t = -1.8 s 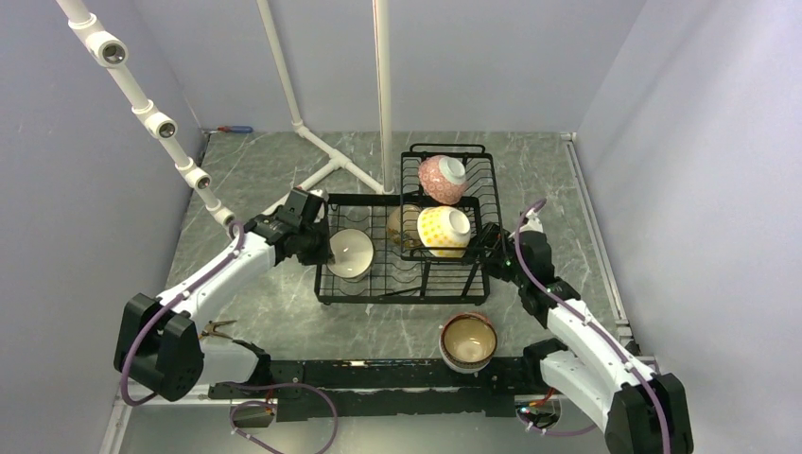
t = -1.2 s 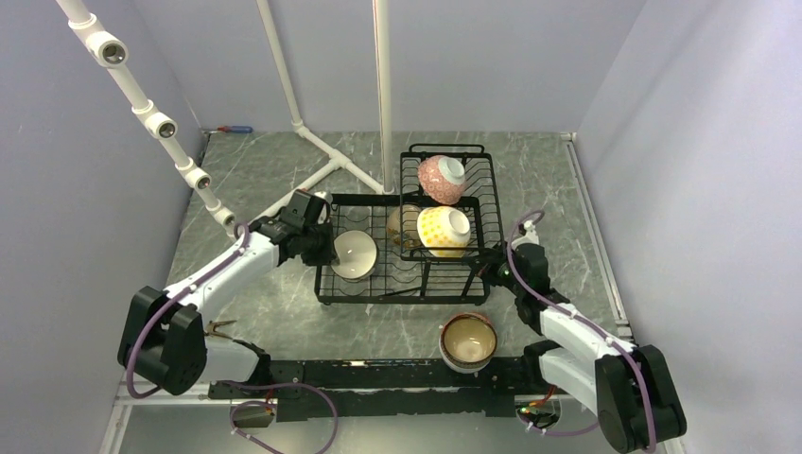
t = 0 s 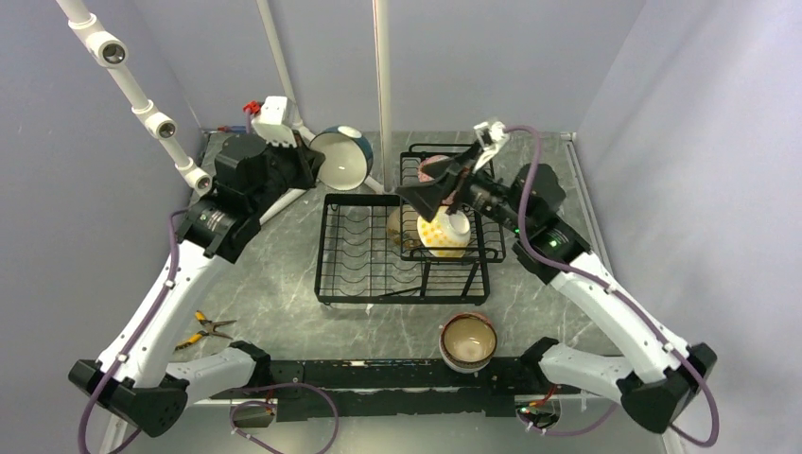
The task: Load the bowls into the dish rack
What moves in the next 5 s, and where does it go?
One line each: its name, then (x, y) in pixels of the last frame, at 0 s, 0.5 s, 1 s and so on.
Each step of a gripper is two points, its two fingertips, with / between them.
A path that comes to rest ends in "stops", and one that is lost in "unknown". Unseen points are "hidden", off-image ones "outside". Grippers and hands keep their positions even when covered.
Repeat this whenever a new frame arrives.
teal and white bowl: (341, 158) (358, 163) (358, 158) (384, 155) (393, 171) (387, 174) (380, 181) (378, 186) (378, 187) (370, 187) (359, 188)
robot's left gripper: (321, 155)/(322, 155) (339, 155)/(340, 155) (334, 150)/(342, 151) (342, 159)/(376, 164) (375, 184)/(388, 192) (380, 186)/(388, 193) (372, 180)/(384, 191) (373, 168)/(386, 181) (376, 174)/(385, 184) (361, 169)/(374, 178) (354, 173)/(356, 174)
robot's right gripper: (398, 186)/(422, 167) (350, 155)/(381, 144) (366, 150)/(378, 146) (390, 157)/(401, 152) (395, 162)/(405, 155) (382, 167)/(391, 161) (379, 165)/(388, 158) (375, 177)/(383, 170) (377, 177)/(385, 170) (379, 172)/(396, 159) (383, 169)/(406, 153)

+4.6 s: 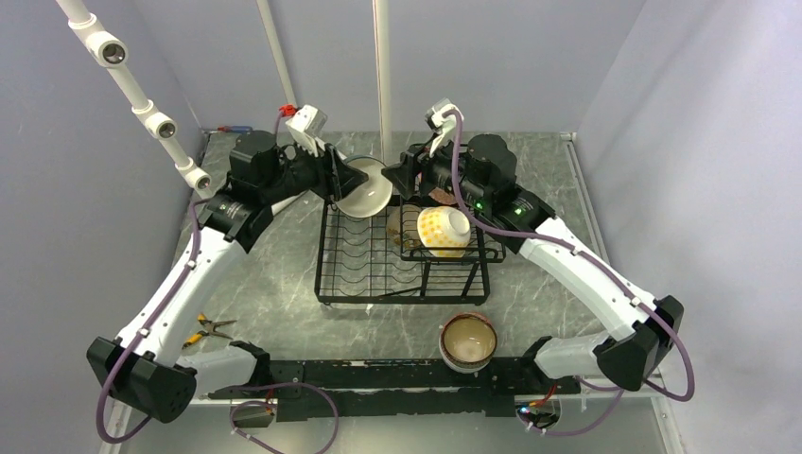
teal and white bowl: (363, 187) (357, 188) (355, 181) (359, 172) (364, 173) (365, 172) (373, 171) (398, 171) (394, 170) (386, 173) (371, 188)
robot's left gripper: (353, 168)/(367, 176) (352, 165)/(354, 167) (352, 150)/(355, 153) (362, 132)/(364, 136) (355, 139)/(360, 144) (352, 142)/(354, 144) (339, 136)/(356, 150) (325, 141)/(359, 156) (374, 177)/(388, 180) (386, 177)/(396, 179) (361, 175)/(372, 182)
robot's right gripper: (383, 169)/(402, 156) (382, 172)/(405, 155) (379, 177)/(401, 160) (356, 172)/(381, 154) (374, 154)/(386, 146) (373, 152)/(398, 137) (381, 156)/(387, 152) (409, 155)/(414, 151) (396, 148)/(401, 144) (394, 149)/(399, 145) (379, 165)/(408, 143)

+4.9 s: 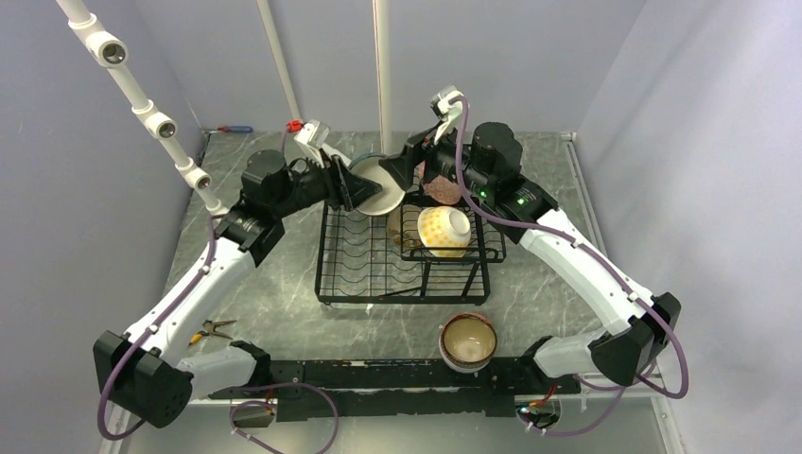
teal and white bowl: (375, 184) (358, 198) (353, 184) (372, 165) (384, 159) (386, 158) (386, 160) (386, 163) (386, 165) (380, 169) (366, 179)
robot's left gripper: (368, 180)/(381, 186) (345, 181)/(353, 191) (343, 157)/(352, 165) (343, 150)/(363, 162) (353, 156)/(369, 168) (368, 163)/(383, 172) (372, 162)/(389, 170) (372, 157)/(386, 165) (367, 162)/(386, 171) (371, 165)/(386, 173) (352, 173)/(371, 179)
robot's right gripper: (381, 159)/(408, 140) (381, 168)/(409, 147) (361, 185)/(384, 165) (373, 162)/(377, 159) (395, 157)/(399, 155) (395, 152)/(399, 150) (394, 153)/(398, 150) (391, 160)/(395, 158) (391, 161)/(395, 158) (392, 162)/(396, 159) (382, 161)/(407, 145)

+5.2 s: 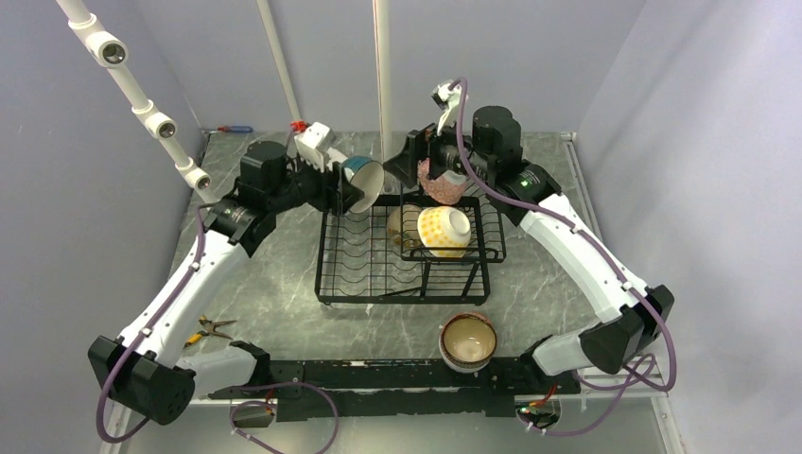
teal and white bowl: (358, 184) (343, 226) (354, 229) (352, 228) (350, 226) (348, 221) stops
robot's left gripper: (343, 181)/(363, 193) (338, 192)/(347, 205) (345, 190)/(345, 190) (353, 211)/(360, 238) (351, 213)/(359, 239) (348, 200)/(361, 226) (362, 261)/(364, 296) (407, 333)/(392, 363) (458, 336)/(444, 363) (460, 360)/(457, 364) (462, 366)/(461, 367)
robot's right gripper: (384, 164)/(413, 145) (399, 164)/(430, 145) (403, 164)/(435, 146) (404, 165)/(435, 147) (406, 167)/(438, 149) (422, 163)/(455, 148) (454, 173)/(484, 167) (463, 174)/(492, 171) (464, 175)/(493, 172) stops

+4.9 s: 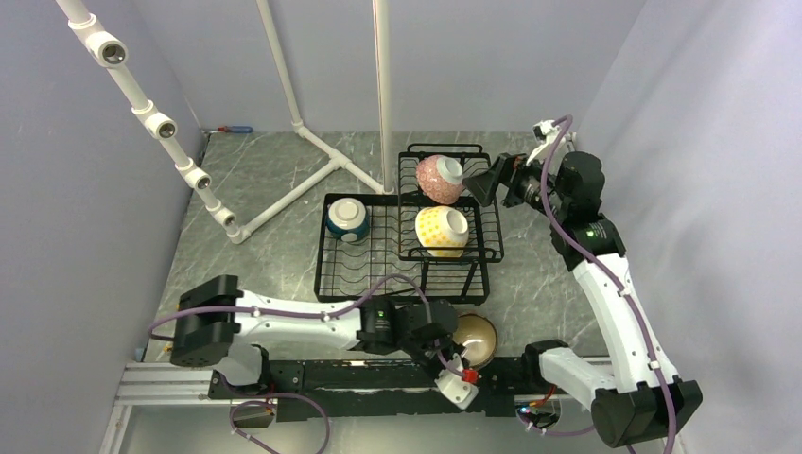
brown patterned bowl: (469, 340) (472, 336) (410, 218) (360, 184) (344, 198) (334, 213) (329, 220) (334, 219) (345, 214) (359, 210) (367, 215)
robot's left gripper: (460, 365)/(459, 366) (461, 363)/(460, 365) (410, 250)/(409, 252) (359, 214)/(359, 216) (343, 226)/(342, 228) (327, 249)/(326, 251) (325, 250)/(324, 252) (332, 244)/(331, 246) (351, 238)/(351, 241) (367, 223)/(367, 225) (366, 229)/(365, 231)
robot's right gripper: (465, 179)/(494, 174) (469, 179)/(499, 157) (474, 185)/(503, 138) (425, 197)/(432, 141) (370, 225)/(359, 176) (345, 243)/(333, 218) (343, 244)/(331, 225) (349, 244)/(338, 212) (374, 215)/(378, 172) (397, 219)/(397, 176) (397, 221)/(392, 176)

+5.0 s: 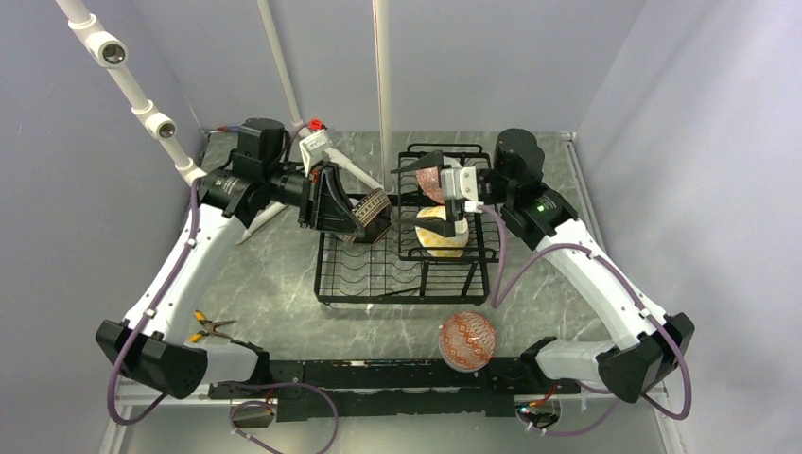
brown patterned bowl: (367, 216) (366, 217) (365, 218) (363, 219) (360, 227) (357, 233) (361, 219) (361, 205) stops
robot's left gripper: (366, 230)/(365, 231) (364, 234)/(364, 235) (359, 233)/(358, 236) (360, 244)/(359, 246) (358, 250)/(357, 252) (363, 227)/(356, 254) (356, 192)/(357, 238) (354, 186)/(361, 232) (366, 190)/(370, 220) (366, 191)/(370, 222) (364, 196)/(368, 226)
robot's right gripper: (396, 220)/(391, 174) (391, 227)/(378, 184) (387, 234)/(376, 190) (378, 235)/(364, 197) (370, 235)/(357, 207) (375, 242)/(362, 214) (375, 225)/(370, 193) (369, 218)/(370, 184) (369, 219)/(369, 185) (369, 220)/(369, 186) (371, 223)/(372, 180)

